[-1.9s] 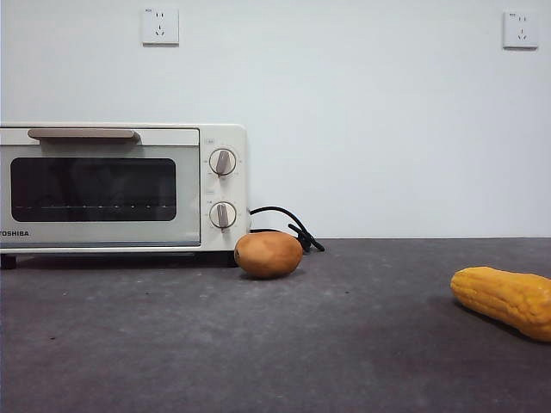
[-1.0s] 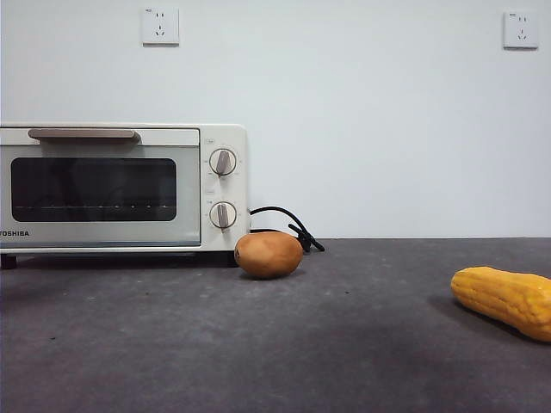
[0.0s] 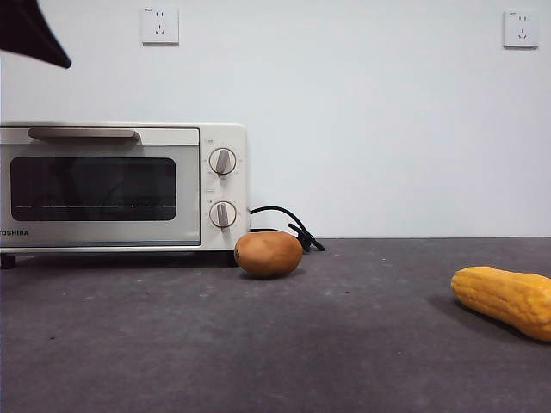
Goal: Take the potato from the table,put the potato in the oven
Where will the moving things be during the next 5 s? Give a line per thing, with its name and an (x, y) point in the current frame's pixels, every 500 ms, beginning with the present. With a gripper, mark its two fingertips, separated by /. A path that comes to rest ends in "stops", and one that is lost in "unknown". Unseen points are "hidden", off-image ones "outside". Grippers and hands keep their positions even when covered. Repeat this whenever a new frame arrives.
oven door with glass window: (98, 188) (98, 188) (98, 188) (98, 188) (97, 188) (96, 188) (94, 190) (92, 195) (89, 218) (88, 226) (87, 243)
left gripper: (68, 67)/(71, 64) (47, 94)/(49, 91) (47, 123)/(50, 120) (64, 128)/(68, 126) (66, 130)/(69, 128) (75, 134)/(79, 131) (88, 142)/(91, 139) (81, 157)/(86, 154) (42, 215)/(48, 213) (16, 229)/(22, 227) (27, 234)/(33, 233)

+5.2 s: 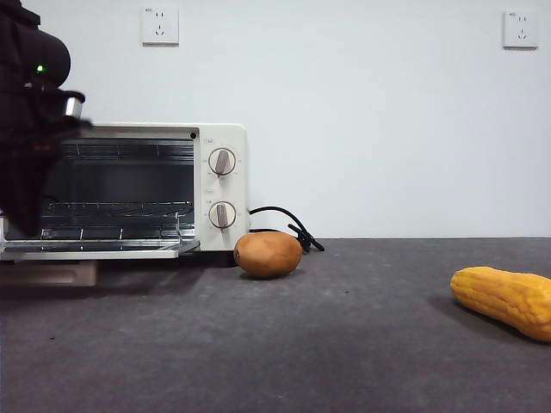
brown potato: (269, 255) (269, 255) (269, 255) (269, 255) (269, 255) (269, 255) (268, 255) (260, 235) (208, 176) (133, 146) (117, 165)
left gripper: (31, 237)/(37, 235) (42, 43)/(47, 40) outside outside outside outside outside outside outside outside outside
right gripper: outside outside (327, 4)/(397, 17) (246, 105)/(323, 138) (231, 190)/(304, 211) (233, 207)/(299, 235) (243, 236)/(300, 263) (245, 219)/(290, 246) (191, 155)/(241, 188) (112, 123)/(169, 157) (97, 147)/(151, 170)

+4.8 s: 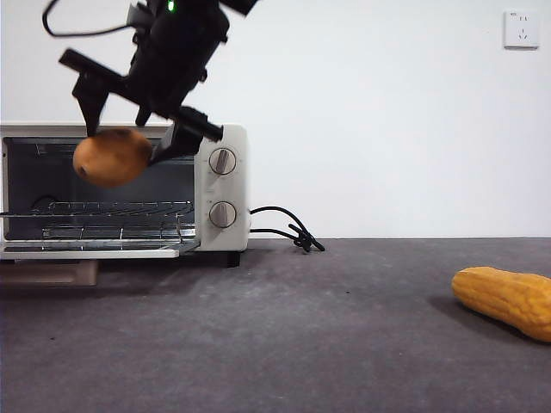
brown potato: (113, 158) (122, 172) (127, 182) (130, 187) (133, 190) stops
right gripper: (91, 139)/(148, 165) (104, 158)/(155, 177) (110, 170)/(158, 185) (106, 168)/(165, 189) (102, 165)/(171, 190) (102, 152)/(179, 173) (116, 108)/(201, 112) (211, 37)/(254, 38) (453, 151)/(470, 149) outside outside

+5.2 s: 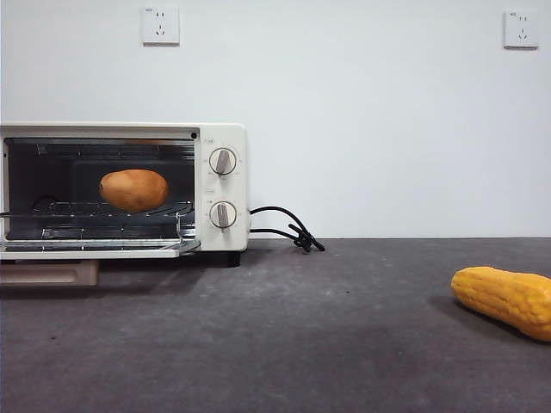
brown potato: (133, 191) (137, 183) (140, 180) (148, 183) (151, 187) stops
oven door with glass window: (86, 251) (88, 225) (91, 201) (95, 189) stops

